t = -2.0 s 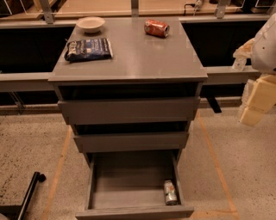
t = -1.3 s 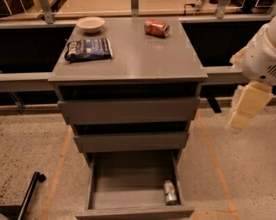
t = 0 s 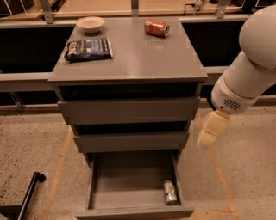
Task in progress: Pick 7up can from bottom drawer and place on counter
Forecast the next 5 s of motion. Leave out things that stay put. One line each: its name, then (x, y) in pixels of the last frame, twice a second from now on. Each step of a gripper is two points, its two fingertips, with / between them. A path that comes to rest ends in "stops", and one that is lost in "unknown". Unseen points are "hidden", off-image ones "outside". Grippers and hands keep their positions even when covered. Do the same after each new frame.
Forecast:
robot gripper: (201, 147)/(201, 134) (191, 151)/(191, 139) (183, 156)/(184, 144) (179, 158)/(181, 146) (177, 159)/(178, 147) (172, 161)/(175, 150) (167, 165)/(172, 153) (165, 168)/(171, 157) (165, 171)/(171, 161) (161, 169)/(170, 161) (159, 171)/(169, 165)

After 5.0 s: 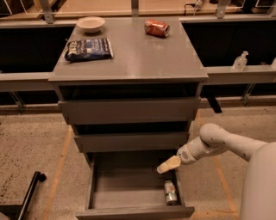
robot gripper: (159, 171)/(169, 165) (159, 174)/(170, 169) (159, 177)/(170, 173) (157, 176)/(170, 174) (154, 176)/(169, 176) (152, 177)/(170, 180) (151, 178)/(172, 184) (150, 181)/(170, 190) (150, 183)/(172, 192) (149, 187)/(171, 194) (149, 190)/(171, 196)

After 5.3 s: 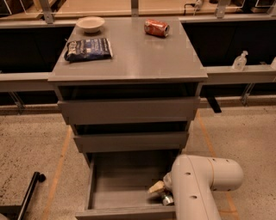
7up can: (166, 195) (161, 195) (160, 195) (160, 193) (159, 188) (160, 177) (165, 163) (170, 147) (174, 129) (176, 115) (170, 98)
robot gripper: (148, 192)/(170, 198) (152, 195)/(167, 198) (154, 196)/(166, 199) (153, 193)/(165, 197) (152, 189)/(162, 190) (154, 180)/(162, 178) (159, 168)/(166, 162) (165, 154)/(171, 145) (168, 139)/(173, 127) (169, 125)/(175, 112) (164, 109)/(169, 94)

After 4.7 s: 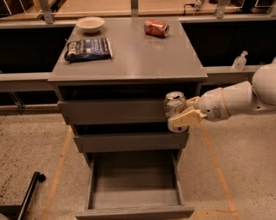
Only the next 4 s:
7up can: (176, 112) (168, 87) (162, 57) (164, 55) (166, 53) (166, 53) (166, 55) (167, 53) (168, 52)
robot gripper: (169, 122)/(175, 109) (162, 99)/(167, 84) (156, 70)/(161, 52) (157, 67)/(163, 51) (158, 65)/(164, 50) (158, 64)/(165, 50) (159, 64)/(165, 51) (157, 66)/(166, 47) (156, 67)/(167, 43)

